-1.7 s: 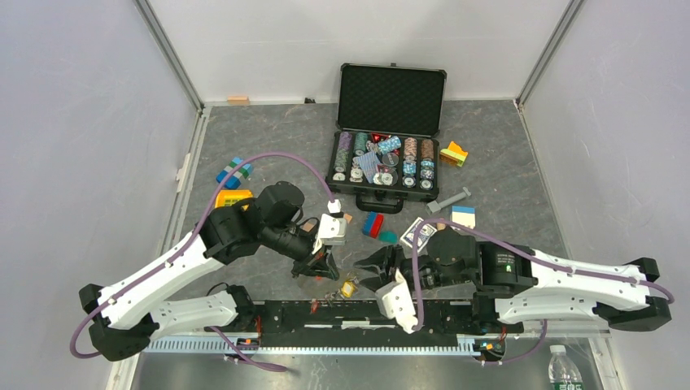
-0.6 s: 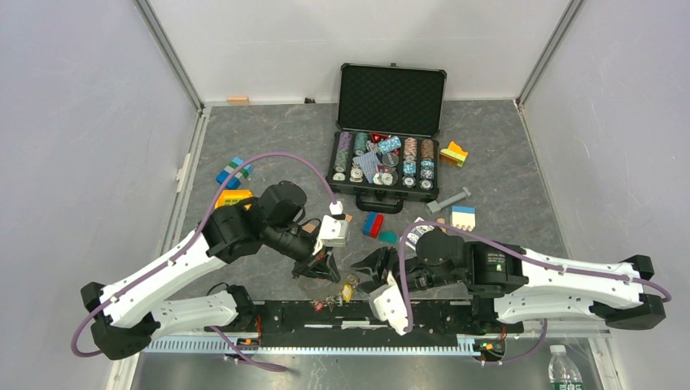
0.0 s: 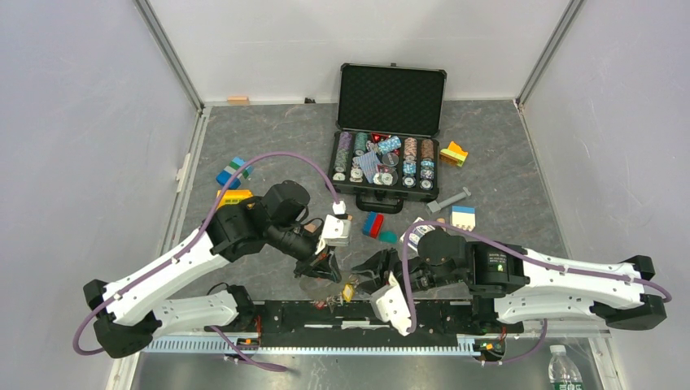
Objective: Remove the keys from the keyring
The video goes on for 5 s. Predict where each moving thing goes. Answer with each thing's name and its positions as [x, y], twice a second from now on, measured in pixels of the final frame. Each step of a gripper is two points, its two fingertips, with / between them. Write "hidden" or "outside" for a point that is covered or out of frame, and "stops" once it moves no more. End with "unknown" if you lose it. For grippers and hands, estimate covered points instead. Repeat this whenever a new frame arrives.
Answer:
keyring with colored keys and tags: [333, 291] [334, 291] [334, 291] [334, 291] [334, 291] [335, 291] [339, 291] [349, 292] stops
robot's right gripper: [357, 286]/[351, 273] [355, 286]/[350, 274] [355, 283]/[352, 276] [356, 282]/[354, 277] [357, 281]/[356, 278] [361, 279]/[361, 279] [357, 278]/[357, 278] [357, 276]/[357, 276] [354, 278]/[354, 278] [353, 273]/[353, 272] [352, 271]/[352, 266]

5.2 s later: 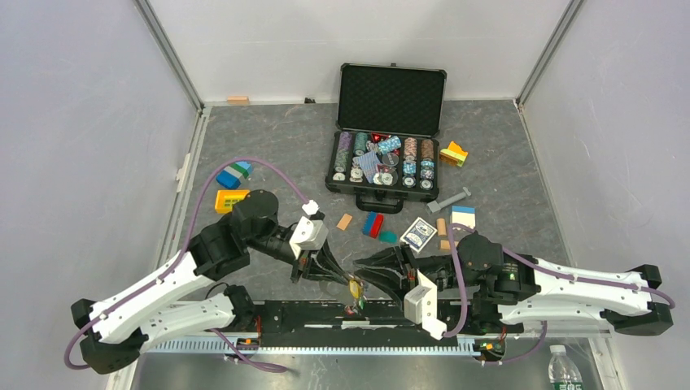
keyring with colored keys and tags: [350, 292] [347, 296] [341, 300] [336, 301] [332, 301] stops
robot's left gripper: [349, 282]/[349, 282] [347, 286]/[347, 286] [341, 290]/[341, 290] stops
robot's right gripper: [354, 273]/[353, 266] [358, 279]/[357, 269] [357, 288]/[353, 273] [348, 298]/[341, 282] [343, 298]/[335, 283] [340, 290]/[339, 288] [345, 290]/[345, 290] [347, 291]/[347, 290] [351, 283]/[350, 281] [353, 289]/[348, 278] [350, 293]/[341, 279]

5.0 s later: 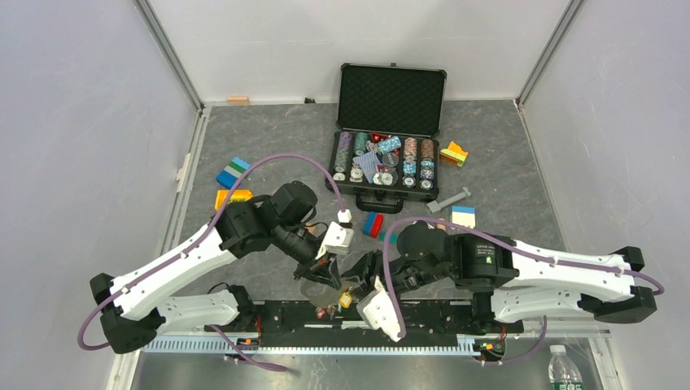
robot's right gripper: [350, 293]/[341, 280] [350, 295]/[343, 287] [349, 289]/[348, 288] [350, 283]/[350, 283] [352, 279]/[351, 279] [357, 276]/[353, 271] [351, 290]/[341, 278] [343, 291]/[335, 280] [340, 285]/[336, 279] stops

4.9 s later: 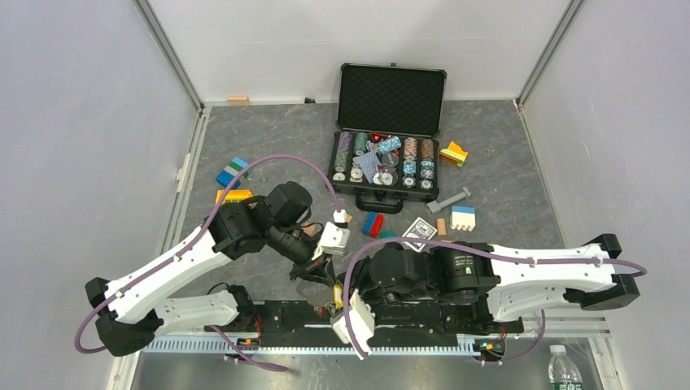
robot's right gripper: [343, 284]/[339, 277] [348, 284]/[344, 279] [354, 284]/[353, 282] [355, 288]/[352, 284] [350, 287]/[347, 284] [350, 289]/[346, 283] [350, 290]/[346, 284] [350, 292]/[345, 284] [349, 296]/[344, 289] [347, 295]/[345, 292] [349, 286]/[349, 286]

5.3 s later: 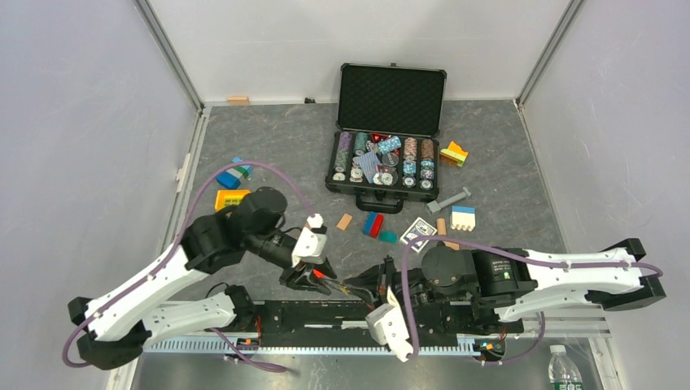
keyring with colored keys and tags: [335, 287] [335, 287] [336, 264] [349, 268] [342, 272] stops
robot's left gripper: [336, 280]/[331, 293] [322, 251]/[320, 284] [320, 248]/[319, 273] [337, 247]/[335, 269] [337, 251]/[335, 268] [336, 257]/[335, 266] [339, 255]/[337, 267] [341, 257]/[340, 263] [341, 260]/[341, 260] [341, 260]/[341, 260] [336, 266]/[336, 266]
robot's right gripper: [343, 284]/[343, 284] [345, 270]/[345, 270] [344, 248]/[344, 248] [344, 253]/[344, 253] [341, 255]/[341, 255] [339, 259]/[339, 259] [338, 257]/[338, 257] [334, 257]/[334, 257] [334, 256]/[334, 256] [349, 267]/[352, 254] [353, 279]/[354, 265]

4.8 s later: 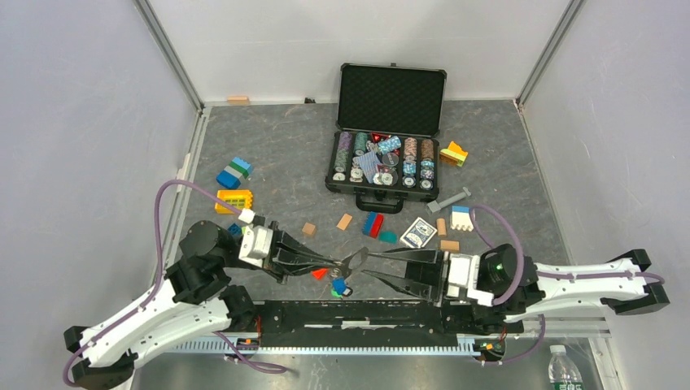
keyring with colored keys and tags: [344, 273] [336, 278] [334, 276] [331, 274] [330, 278] [333, 282] [340, 285] [337, 287] [335, 279] stops
robot's left gripper: [339, 262]/[339, 262] [328, 272]/[328, 272] [329, 269]/[329, 269] [332, 261]/[332, 261] [329, 266]/[329, 266] [328, 268]/[328, 268] [318, 263]/[314, 279] [326, 260]/[325, 268] [330, 263]/[329, 272] [342, 263]/[340, 270] [342, 268]/[342, 268]
robot's right gripper: [360, 270]/[363, 256] [344, 298]/[343, 285] [340, 281]/[340, 268] [335, 270]/[337, 255] [333, 266]/[335, 255] [329, 264]/[329, 264] [339, 269]/[339, 269] [342, 274]/[342, 274] [340, 268]/[340, 268] [336, 270]/[336, 270] [335, 270]/[335, 270]

